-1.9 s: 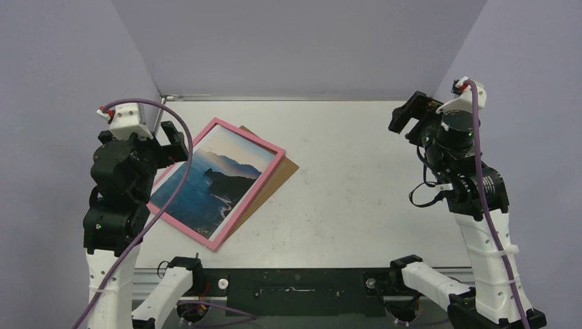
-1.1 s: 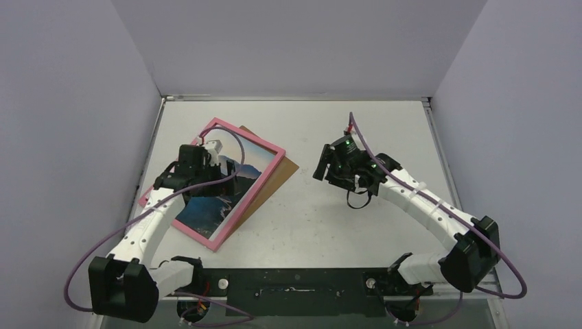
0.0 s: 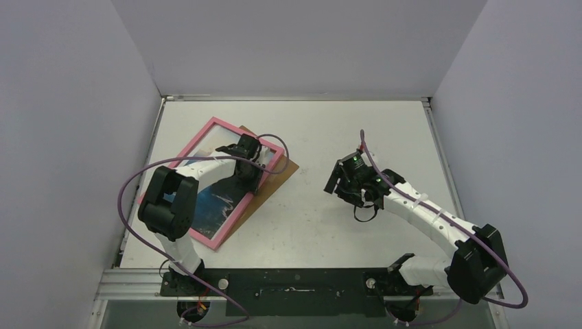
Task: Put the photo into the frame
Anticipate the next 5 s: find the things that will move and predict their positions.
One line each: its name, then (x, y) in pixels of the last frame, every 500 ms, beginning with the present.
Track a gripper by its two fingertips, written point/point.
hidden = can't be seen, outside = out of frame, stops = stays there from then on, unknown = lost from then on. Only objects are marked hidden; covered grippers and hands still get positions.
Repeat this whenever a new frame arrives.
pink wooden picture frame: (213, 176) (209, 172) (203, 161) (200, 162) (198, 163) (193, 161) (189, 153) (250, 128) (342, 144) (364, 161) (360, 157)
robot's left gripper: (251, 192)/(255, 194) (250, 177)/(253, 179) (238, 151)/(242, 152) (231, 149)/(235, 150) (230, 149)/(235, 150) (211, 129)/(234, 129) (191, 108)/(222, 106) (208, 116)/(235, 112) (219, 139)/(244, 132) (226, 145)/(249, 137) (264, 134)/(283, 124)
robot's right gripper: (326, 190)/(343, 199) (330, 191)/(346, 200) (309, 186)/(328, 196) (225, 179)/(243, 188) (212, 184)/(217, 188) (207, 183)/(210, 186) (209, 170)/(212, 172) (263, 142)/(266, 144) (349, 145)/(354, 148) (370, 159)/(376, 160) (359, 162)/(365, 162)

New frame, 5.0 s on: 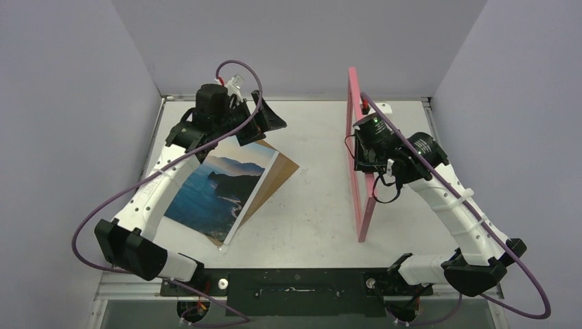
pink wooden picture frame: (359, 156) (345, 155) (342, 154) (339, 153) (338, 153) (340, 155) (345, 159) (348, 161) stops
robot's left gripper: (266, 134)/(285, 123) (265, 132)/(283, 120) (290, 116)/(305, 104) (305, 122)/(311, 116) (306, 121)/(307, 118) (303, 132)/(304, 130) (307, 136)/(310, 134) (305, 149)/(310, 146) (287, 149)/(299, 144) (242, 155)/(255, 151) (225, 187)/(233, 184)
robot's right gripper: (358, 162)/(364, 161) (330, 161)/(336, 161) (318, 164)/(324, 163) (312, 168)/(318, 167) (291, 170)/(317, 164) (312, 158)/(339, 160) (332, 165)/(357, 173) (331, 167)/(355, 175) (335, 168)/(358, 177) (300, 169)/(316, 175) (262, 185)/(276, 194)

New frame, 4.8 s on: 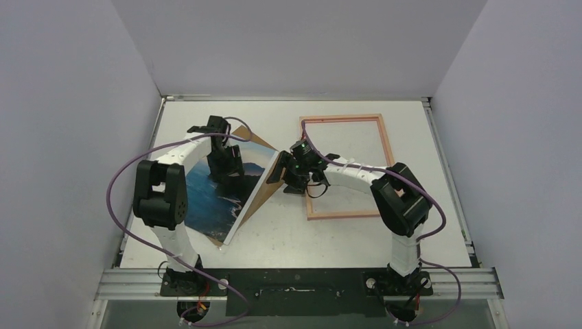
coastal landscape photo: (219, 183) (219, 183) (219, 183) (219, 183) (219, 183) (219, 183) (219, 183) (224, 183) stops
robot's left gripper: (229, 184)/(243, 179) (227, 200)/(233, 197) (237, 203)/(243, 200) (222, 198)/(234, 193) (216, 199)/(229, 194) (215, 205)/(226, 200) (218, 220)/(223, 217) (218, 221)/(222, 219) (219, 222)/(222, 220) (220, 222)/(223, 220) (224, 225)/(228, 223)
robot's right gripper: (269, 182)/(283, 189) (262, 189)/(276, 198) (263, 196)/(273, 203) (247, 216)/(255, 222) (235, 228)/(241, 232) (234, 225)/(240, 229) (236, 222)/(244, 227) (231, 223)/(238, 229) (227, 224)/(234, 230) (234, 219)/(241, 225) (248, 203)/(254, 210)

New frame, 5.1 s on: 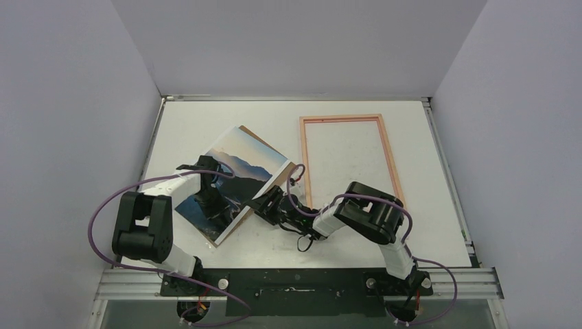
coastal landscape photo: (226, 183) (221, 183) (219, 183) (225, 185) (234, 188) (251, 188) (260, 189) (262, 189) (262, 189) (256, 186) (249, 183)
clear plastic sheet: (227, 184) (224, 184) (222, 184) (229, 185) (242, 188) (264, 190) (281, 192) (285, 193) (285, 193) (277, 185) (274, 179)
robot's left gripper: (225, 226)/(228, 224) (226, 229)/(229, 227) (227, 229)/(230, 227) (220, 212)/(230, 206) (218, 193)/(233, 187) (222, 187)/(239, 181) (227, 199)/(241, 194) (227, 199)/(240, 195) (227, 199)/(239, 195) (217, 184)/(230, 179) (215, 184)/(227, 180)
robot's right gripper: (249, 203)/(254, 209) (251, 205)/(253, 207) (253, 206)/(253, 206) (256, 206)/(256, 206) (272, 200)/(272, 200) (301, 189)/(301, 189) (326, 193)/(326, 193) (321, 179)/(335, 187) (313, 177)/(318, 182) (307, 171)/(307, 171) (299, 160)/(299, 160)

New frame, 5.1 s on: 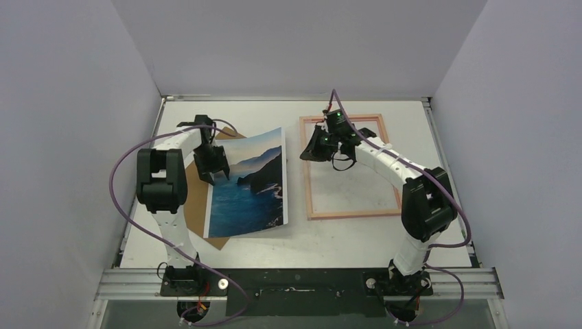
pink wooden picture frame: (350, 164) (350, 164) (350, 164) (350, 164) (350, 164) (350, 164) (350, 164) (334, 165) (316, 165) stops
coastal landscape photo: (247, 183) (241, 183) (239, 183) (239, 183) (239, 183) (239, 183) (239, 183) (233, 181) (226, 180) stops
brown backing board: (224, 183) (215, 180) (215, 180) (215, 180) (215, 180) (215, 180) (215, 180) (210, 181) (206, 182) stops
clear plastic sheet: (273, 177) (307, 166) (323, 162) (342, 152) (361, 145) (381, 141) (386, 140) (364, 145) (336, 151) (310, 152) (284, 152)
robot's left gripper: (215, 184)/(227, 180) (205, 175)/(217, 170) (221, 149)/(239, 142) (242, 127)/(265, 128) (269, 155)/(285, 152) (294, 158)/(310, 155) (302, 162)/(311, 160) (292, 162)/(293, 161) (271, 159)/(276, 159) (254, 135)/(265, 131) (227, 143)/(240, 136)
robot's right gripper: (301, 157)/(301, 157) (330, 143)/(330, 143) (346, 136)/(346, 136) (357, 124)/(357, 124) (386, 103)/(386, 103) (401, 104)/(401, 104) (401, 104)/(401, 104) (381, 104)/(381, 104) (356, 121)/(356, 121) (338, 111)/(338, 111) (301, 111)/(301, 111)

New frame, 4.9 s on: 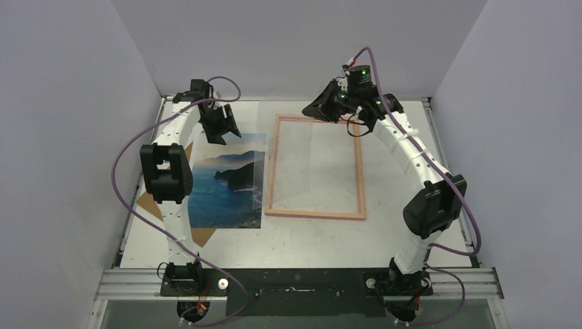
clear plastic sheet: (283, 152) (291, 156) (309, 164) (315, 165) stops
robot's left gripper: (228, 142)/(240, 136) (227, 143)/(239, 137) (232, 145)/(243, 138) (246, 152)/(255, 146) (255, 158)/(264, 152) (261, 155)/(268, 151) (266, 156)/(272, 152) stops
robot's right gripper: (304, 111)/(304, 111) (309, 123)/(309, 123) (329, 143)/(329, 143) (333, 147)/(333, 147) (339, 138)/(339, 138) (341, 149)/(341, 149) (342, 149)/(342, 149) (344, 143)/(344, 143) stops

